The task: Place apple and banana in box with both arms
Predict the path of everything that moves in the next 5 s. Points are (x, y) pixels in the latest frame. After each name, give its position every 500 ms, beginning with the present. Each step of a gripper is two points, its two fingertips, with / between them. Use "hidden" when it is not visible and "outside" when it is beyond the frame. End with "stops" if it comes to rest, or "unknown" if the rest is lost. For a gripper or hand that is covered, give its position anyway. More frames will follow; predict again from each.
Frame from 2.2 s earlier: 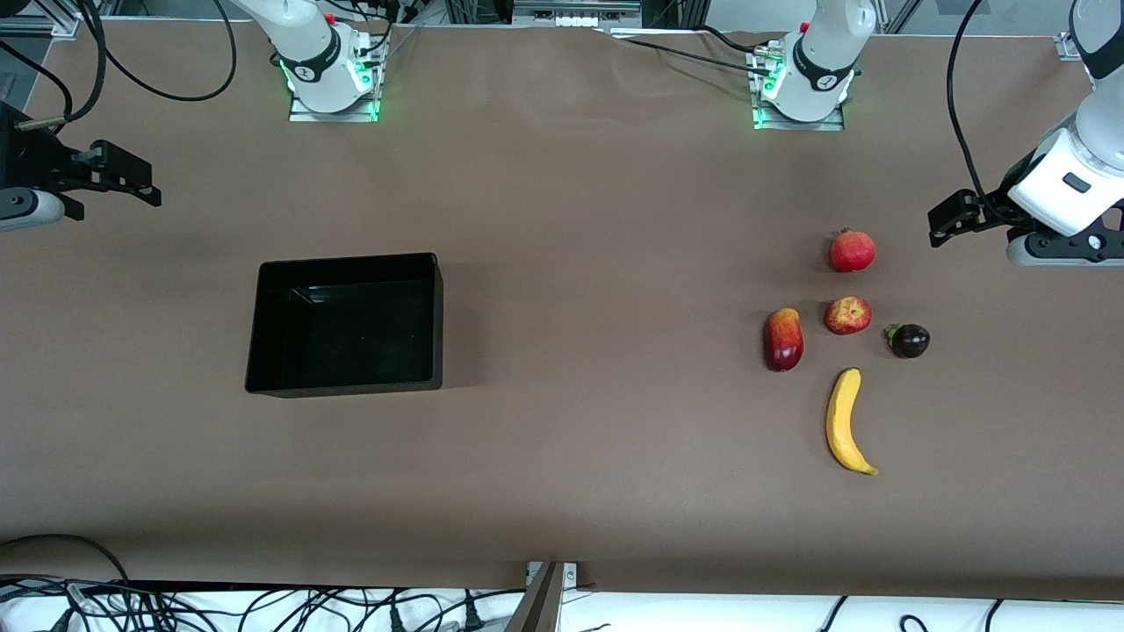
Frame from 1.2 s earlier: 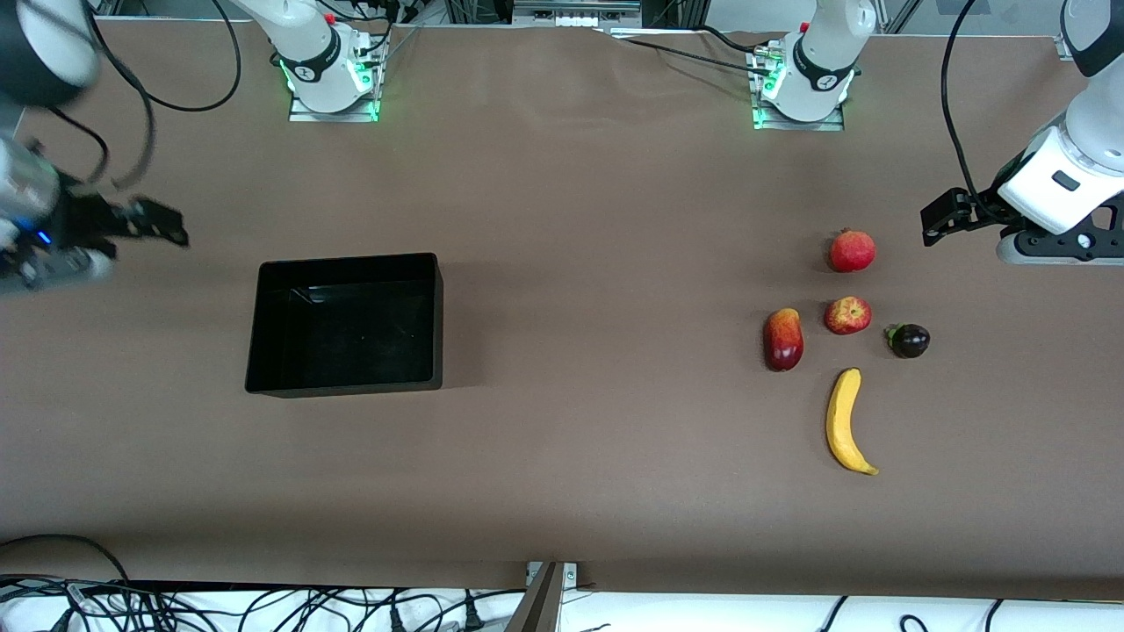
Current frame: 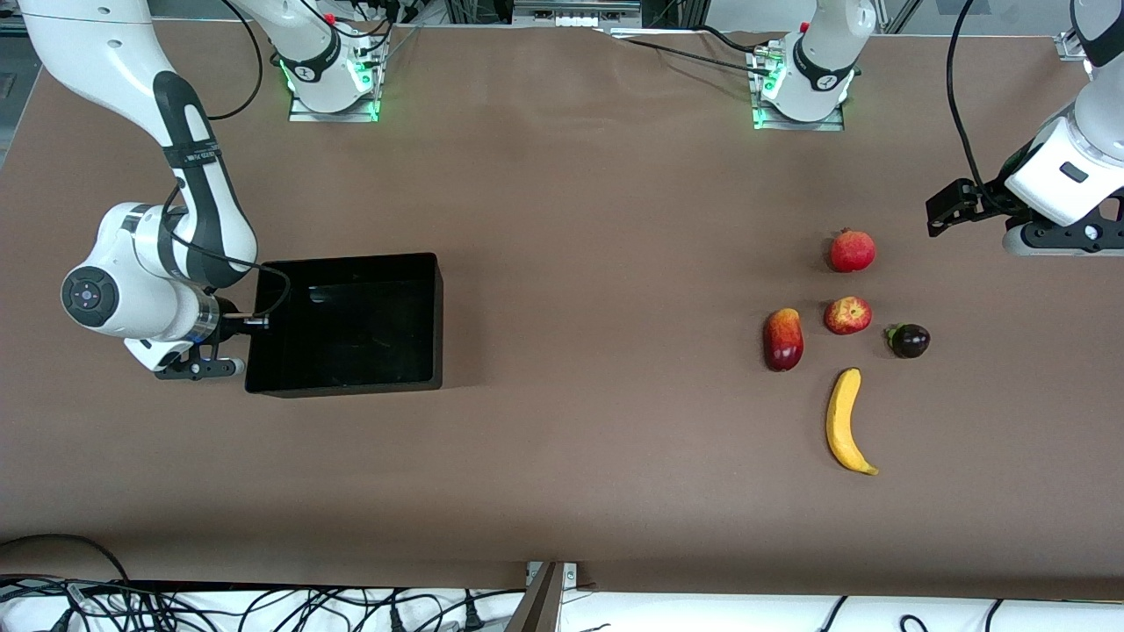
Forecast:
black box: (344, 325) (381, 328) (495, 327) (605, 318) (638, 320) (671, 322) (683, 323) stops
robot's left gripper: (933, 230)/(1005, 230) (930, 230)/(1002, 231) (931, 232)/(1002, 233) (931, 233)/(1003, 233) (933, 234)/(1005, 234) (935, 234)/(1007, 234) (935, 235)/(1007, 234) (933, 235)/(1005, 235) (931, 238)/(1003, 238) (929, 238)/(1001, 239) (917, 248)/(986, 249)
robot's right gripper: (249, 329)/(268, 329) (275, 339)/(278, 338) (394, 331)/(397, 330) (538, 310)/(541, 310) (584, 311)/(586, 311) (595, 311)/(597, 311) (585, 310)/(613, 310) (456, 314)/(516, 314) (301, 287)/(366, 283) (216, 229)/(281, 225) (165, 223)/(233, 216)

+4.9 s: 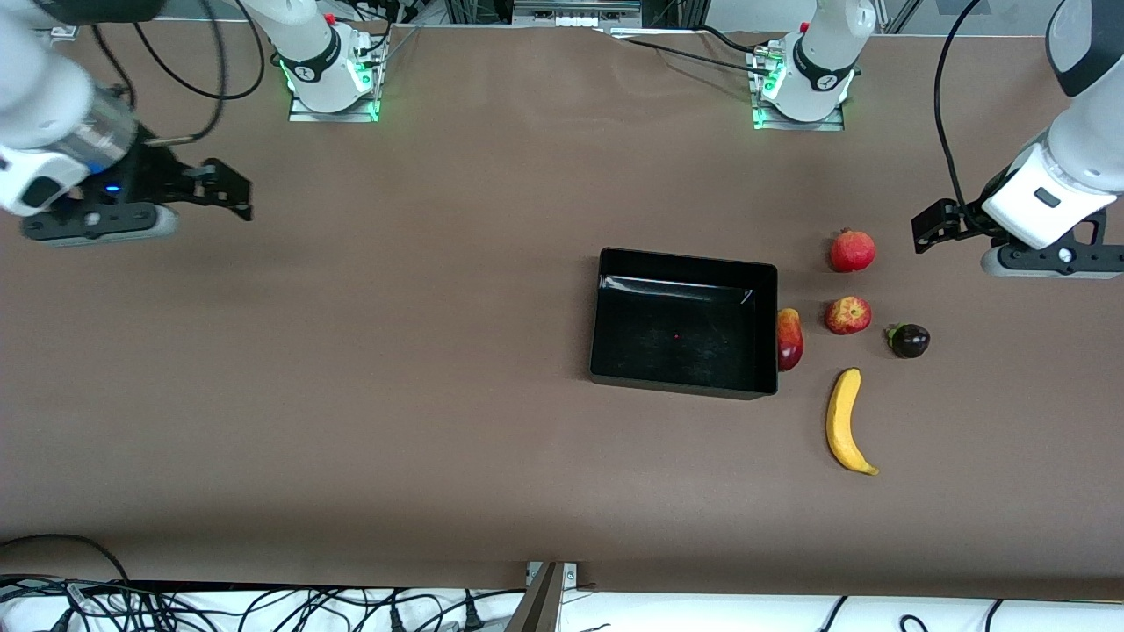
red-yellow apple: (848, 316) (848, 316) (848, 316) (847, 316) (847, 316) (845, 314) (799, 290) hidden hidden hidden (715, 291)
robot's left gripper: (920, 246)/(990, 247) (870, 281)/(931, 286) (855, 319)/(906, 323) (839, 316)/(886, 321) (823, 311)/(861, 316) (832, 311)/(864, 317) (780, 281)/(819, 285) (706, 301)/(739, 302) (693, 297)/(730, 295) (747, 317)/(799, 309) (817, 377)/(868, 381)
robot's right gripper: (179, 221)/(248, 215) (131, 224)/(200, 216) (120, 227)/(192, 220) stops

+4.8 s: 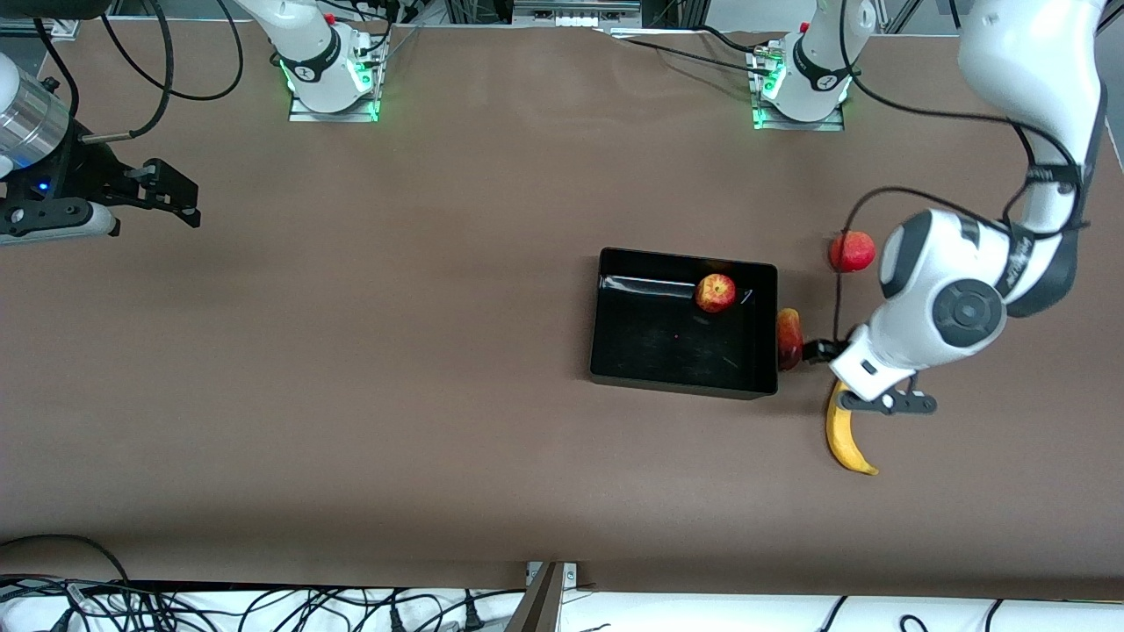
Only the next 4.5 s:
yellow banana: (846, 423) (846, 423) (837, 417) (821, 408) (798, 395) (733, 364) (667, 333) (627, 315) stops
robot's left gripper: (813, 357)/(866, 359) (806, 410)/(854, 416) (816, 414)/(864, 421) (822, 414)/(840, 417) (775, 381)/(793, 385) (645, 306)/(663, 309) (625, 311)/(651, 313) (708, 325)/(763, 321) (846, 313)/(911, 320) (923, 232)/(998, 234)

